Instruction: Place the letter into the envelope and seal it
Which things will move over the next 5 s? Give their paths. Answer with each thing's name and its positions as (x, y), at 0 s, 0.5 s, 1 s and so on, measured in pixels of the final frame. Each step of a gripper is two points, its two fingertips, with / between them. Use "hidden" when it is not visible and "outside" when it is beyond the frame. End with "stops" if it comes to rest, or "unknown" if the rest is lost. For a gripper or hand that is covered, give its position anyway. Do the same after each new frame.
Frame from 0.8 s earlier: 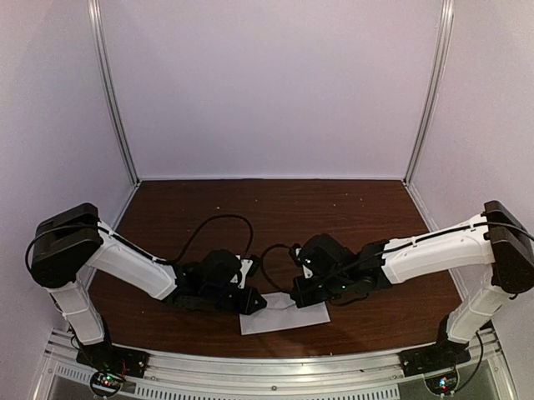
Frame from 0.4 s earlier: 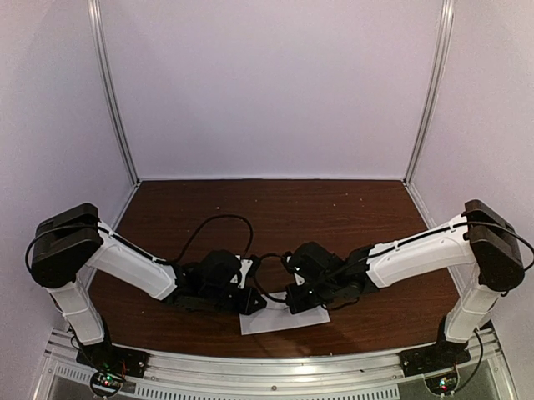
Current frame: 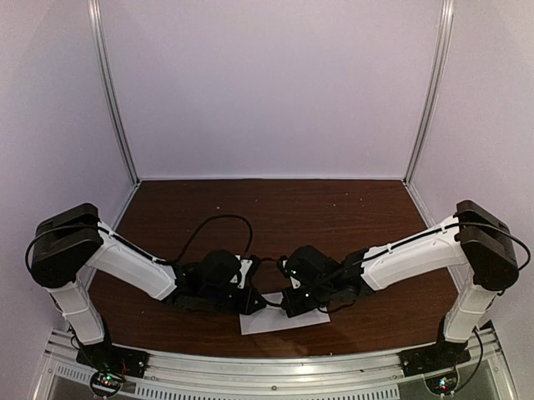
robot's right gripper: (282, 307)/(282, 307) (278, 310)/(278, 310) (263, 300)/(278, 299) (275, 280)/(295, 280) (305, 280)/(314, 281) (283, 307)/(286, 307) (277, 308)/(277, 308) (278, 310)/(278, 310) (264, 324)/(264, 324) (273, 315)/(282, 315) (286, 311)/(292, 310)

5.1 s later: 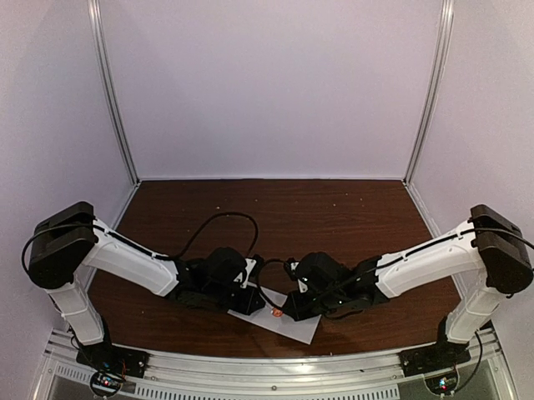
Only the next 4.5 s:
white envelope: (276, 312) (276, 312) (275, 313) (277, 317) (281, 323) stops
round orange sticker: (277, 312) (277, 312) (276, 313) (278, 317) (282, 322) stops
robot's left gripper: (262, 304)/(264, 304) (262, 304)/(263, 305) (261, 305)/(262, 305) (261, 302)/(263, 302) (260, 299)/(262, 299) (260, 298)/(262, 299) (256, 305)/(258, 306) (247, 291)/(263, 295) (191, 220)/(216, 218) (104, 230)/(128, 219)
robot's right gripper: (283, 310)/(287, 309) (280, 306)/(280, 306) (281, 309)/(281, 309) (280, 316)/(280, 316) (281, 316)/(286, 315) (279, 317)/(282, 317) (282, 320)/(284, 320) (287, 321)/(301, 320) (305, 238)/(333, 243) (397, 206)/(423, 216)

